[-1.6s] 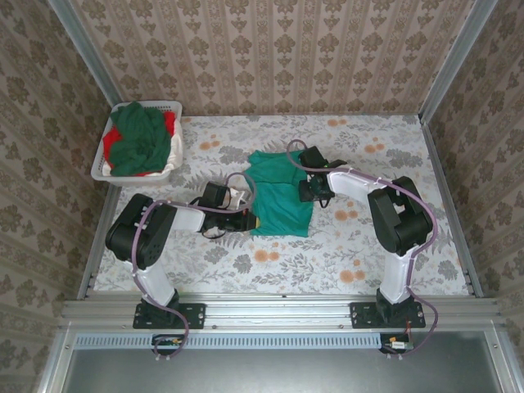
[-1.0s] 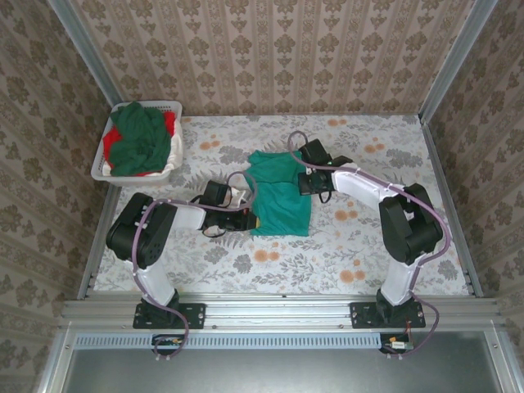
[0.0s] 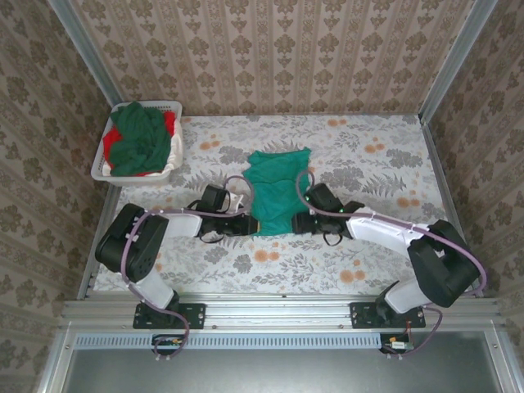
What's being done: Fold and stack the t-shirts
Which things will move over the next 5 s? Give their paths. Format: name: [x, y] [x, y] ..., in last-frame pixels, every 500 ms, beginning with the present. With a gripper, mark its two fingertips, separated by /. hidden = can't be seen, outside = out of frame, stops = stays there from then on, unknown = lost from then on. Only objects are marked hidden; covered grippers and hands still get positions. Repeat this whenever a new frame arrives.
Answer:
teal t-shirt: [278, 192] [279, 192] [279, 193] [279, 195] [278, 195] [278, 198] [277, 202] [277, 206] [277, 203] stops
robot's left gripper: [254, 229]/[259, 229] [258, 230]/[259, 230] [256, 231]/[256, 231] [248, 230]/[258, 230] [247, 231]/[256, 230] [256, 234]/[259, 234] [257, 239]/[257, 239] [246, 204]/[246, 204] [244, 187]/[245, 187] [235, 175]/[243, 172] [250, 192]/[256, 191]
robot's right gripper: [297, 223]/[314, 222] [303, 228]/[309, 228] [313, 233]/[320, 233] [306, 225]/[323, 225] [305, 231]/[321, 233] [303, 232]/[312, 234] [308, 237]/[310, 237] [305, 196]/[306, 196] [300, 178]/[301, 178] [296, 171]/[312, 174] [289, 177]/[297, 178]

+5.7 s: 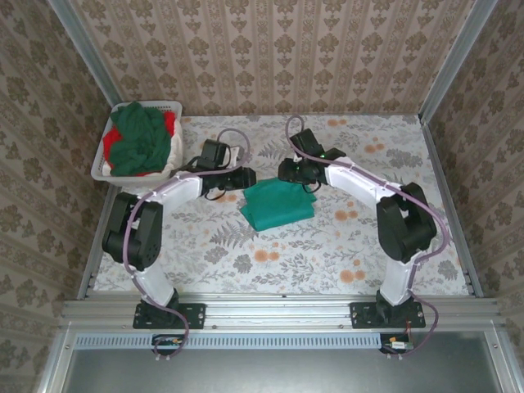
teal t-shirt: [278, 202] [282, 197] [285, 194] [286, 195] [288, 196] [299, 190] [316, 179] [334, 169] [350, 160] [364, 153] [378, 146]
robot's left gripper: [247, 181]/[255, 180] [265, 193]/[273, 193] [265, 201]/[272, 201] [264, 198]/[271, 198] [275, 202]/[282, 203] [272, 217]/[278, 217] [229, 194]/[251, 193] [201, 204]/[224, 200] [198, 206]/[222, 202] [197, 207]/[221, 202] [194, 210]/[218, 206]
robot's right gripper: [283, 174]/[294, 176] [286, 167]/[300, 171] [291, 172]/[303, 175] [299, 202]/[313, 206] [305, 210]/[314, 212] [310, 209]/[324, 212] [283, 201]/[301, 200] [318, 183]/[337, 182] [358, 148]/[376, 149] [355, 136]/[377, 139] [351, 160]/[371, 168]

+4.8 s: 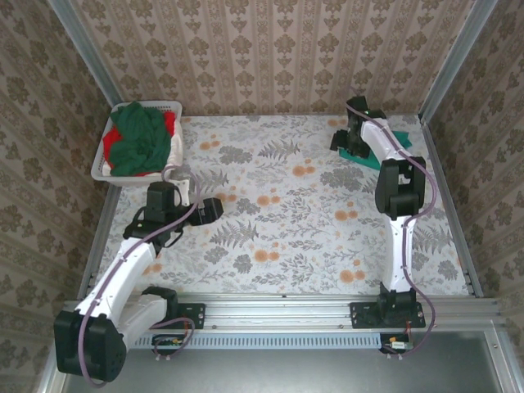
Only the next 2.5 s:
teal t-shirt: [373, 148] [386, 144] [393, 140] stops
robot's left gripper: [196, 209]/[220, 205] [192, 213]/[216, 209] [191, 214]/[215, 209] [168, 210]/[196, 204] [145, 213]/[173, 208] [162, 191]/[189, 191]
robot's right gripper: [338, 149]/[358, 154] [370, 162]/[389, 172] [387, 155]/[407, 166] [361, 167]/[391, 174] [359, 188]/[388, 191] [354, 182]/[383, 184]

